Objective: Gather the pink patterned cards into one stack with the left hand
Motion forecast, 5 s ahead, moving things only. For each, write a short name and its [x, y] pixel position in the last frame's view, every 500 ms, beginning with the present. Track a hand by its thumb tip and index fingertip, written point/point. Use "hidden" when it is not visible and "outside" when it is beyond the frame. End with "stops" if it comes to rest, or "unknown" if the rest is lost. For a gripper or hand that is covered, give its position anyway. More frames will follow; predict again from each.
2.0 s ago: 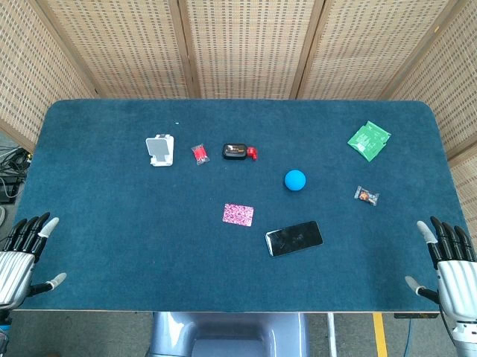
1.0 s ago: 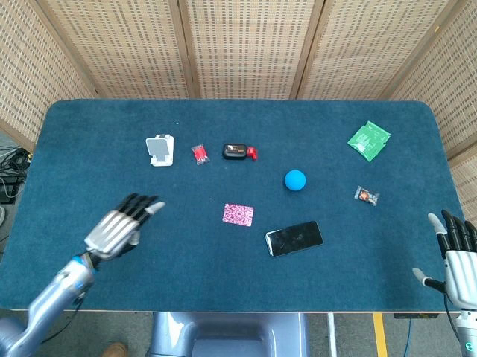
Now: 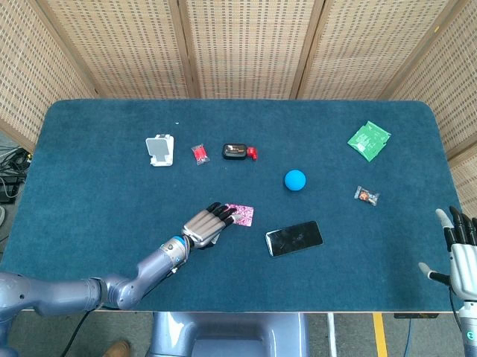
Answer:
pink patterned card: [238, 215] [236, 213] [204, 202] [178, 195] [172, 194] stops
pink patterned card: hidden hidden [236, 213] [236, 213] [236, 213] [236, 213] [225, 213] [195, 214] [178, 214] hidden [178, 214]
left robot hand: [218, 237]/[241, 216] [212, 241]/[234, 219] [184, 232]/[203, 208] [170, 221]/[190, 197] [188, 221]/[210, 197] [210, 234]/[230, 211] [207, 239]/[227, 218] [177, 241]/[198, 219] [179, 228]/[200, 201] [208, 233]/[225, 200] [228, 229]/[242, 202]

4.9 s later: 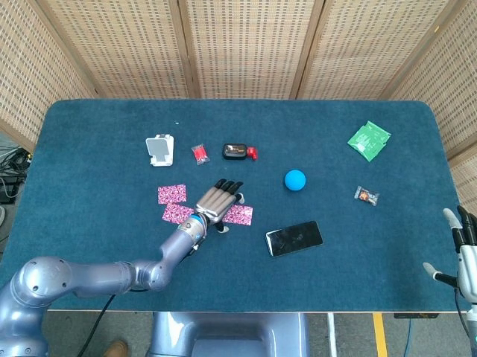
pink patterned card: [238, 214] [238, 214] [238, 214] [238, 214] [238, 214] [238, 214] [237, 215] [237, 215] [237, 213] [210, 200] [188, 192]
left robot hand: [227, 229]/[242, 202] [230, 228]/[243, 203] [233, 227]/[243, 204] [233, 225]/[243, 204] [233, 225]/[242, 204] [233, 225]/[242, 205] [233, 225]/[241, 205] [233, 225]/[241, 205] [233, 223]/[241, 203] [207, 210]/[213, 191] [186, 202]/[190, 183]

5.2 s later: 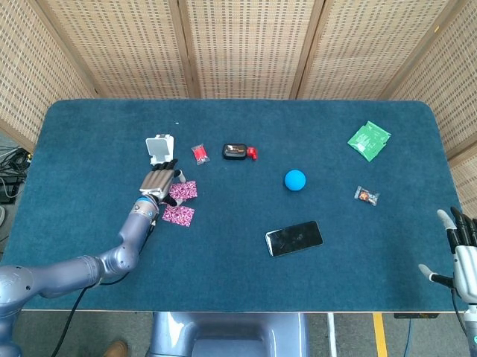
pink patterned card: [183, 190] [175, 192] [171, 192] [172, 193] [172, 193] [171, 193] stops
left robot hand: [181, 201]/[184, 181] [173, 203]/[176, 184] [170, 202]/[173, 183] [171, 204]/[174, 185] [170, 204]/[172, 185] [168, 204]/[171, 182] [169, 205]/[174, 173] [175, 215]/[184, 188] [177, 226]/[188, 202] stops

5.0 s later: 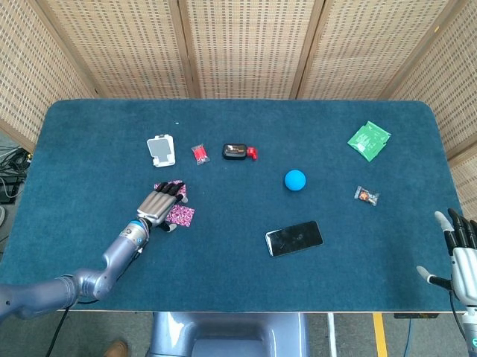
pink patterned card: [178, 214] [178, 214] [178, 214] [180, 216] [179, 210] [174, 197] [172, 193] stops
left robot hand: [176, 225]/[186, 201] [175, 225]/[184, 204] [177, 225]/[185, 205] [178, 226]/[186, 207] [178, 220]/[185, 201] [173, 207]/[178, 188] [169, 202]/[173, 183] [172, 202]/[177, 184] [172, 202]/[176, 184] [172, 203]/[176, 180] [168, 207]/[173, 166]

